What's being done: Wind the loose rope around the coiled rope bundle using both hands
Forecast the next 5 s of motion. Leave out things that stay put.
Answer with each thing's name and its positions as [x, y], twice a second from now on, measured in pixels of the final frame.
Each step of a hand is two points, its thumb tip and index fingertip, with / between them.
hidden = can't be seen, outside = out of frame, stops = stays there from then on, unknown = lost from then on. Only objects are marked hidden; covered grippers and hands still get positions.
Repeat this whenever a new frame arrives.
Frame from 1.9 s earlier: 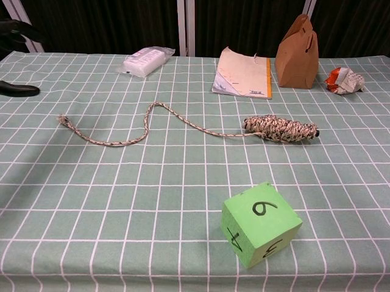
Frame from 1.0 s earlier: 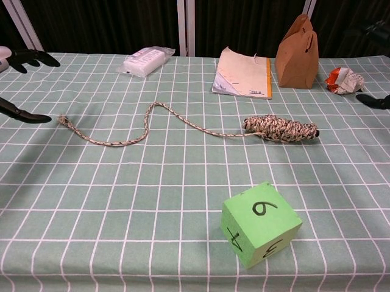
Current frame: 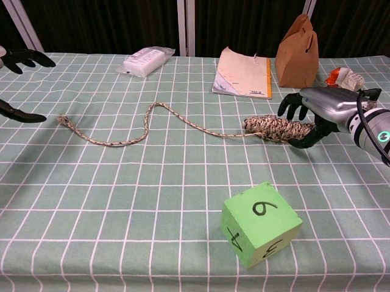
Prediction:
coiled speckled rope bundle: [278, 129] [279, 130] [277, 123] [279, 113] [290, 70] [307, 28] [318, 10] [318, 10] [314, 13] [311, 15] hidden
left robot hand: [46, 119]/[55, 65] [46, 120]/[55, 67] [46, 122]/[55, 69] [46, 122]/[57, 70] [49, 123]/[59, 70] [51, 127]/[64, 86] [55, 126]/[70, 101] [59, 126]/[70, 110] [63, 129]/[68, 120] [65, 119]/[66, 114] [68, 95]/[67, 92]
right robot hand: [288, 141]/[279, 115] [286, 140]/[284, 122] [282, 133]/[282, 115] [283, 123]/[284, 106] [296, 84]/[297, 63] [310, 43]/[315, 20] [317, 23]/[325, 1] [318, 23]/[325, 1] [316, 27]/[322, 4] [312, 29]/[319, 6] outside

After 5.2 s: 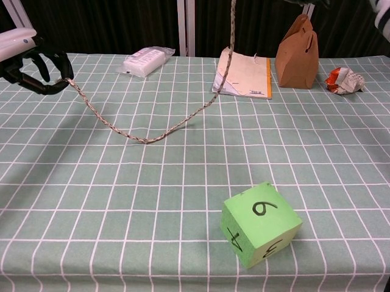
coiled speckled rope bundle: hidden hidden hidden [196, 22] [180, 56] [162, 64] [140, 67] [112, 69] [120, 52] [151, 28] [194, 4]
left robot hand: [68, 82]/[68, 78] [69, 65]/[66, 61] [51, 5]/[49, 0] outside outside outside outside outside outside outside outside
right robot hand: outside outside outside [198, 30]/[203, 19] [188, 68]/[190, 50] [173, 77]/[175, 58] [153, 82]/[153, 61] [129, 88]/[126, 64] [137, 73]/[136, 48] [166, 53]/[169, 24] [195, 14]/[204, 0]

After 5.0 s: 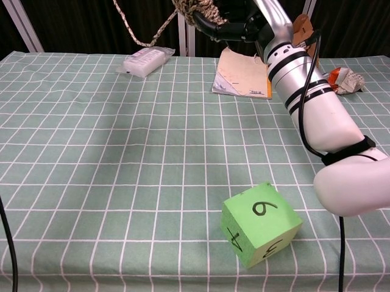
coiled speckled rope bundle: [194, 4] [216, 1] [237, 0] [229, 4] [195, 15] [162, 29] [139, 33] [134, 21] [168, 1] hidden hidden
right robot hand: [195, 14]/[204, 0] [215, 2]/[224, 0] [235, 0]/[244, 0] [229, 12]/[236, 0] [202, 31]/[207, 9] [173, 46]/[178, 23] [153, 52]/[159, 27] [146, 39]/[155, 16] [165, 4]/[177, 0] outside outside

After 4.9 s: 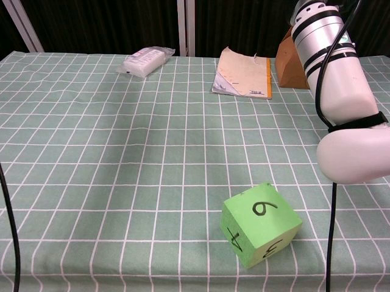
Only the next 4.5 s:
coiled speckled rope bundle: hidden hidden hidden hidden hidden [161, 9] [142, 10] [140, 8] hidden hidden
right robot hand: outside outside outside outside [198, 9]/[207, 1] [170, 25]/[177, 4] [153, 26]/[160, 3] [164, 13]/[174, 0] [188, 0]/[198, 0] outside

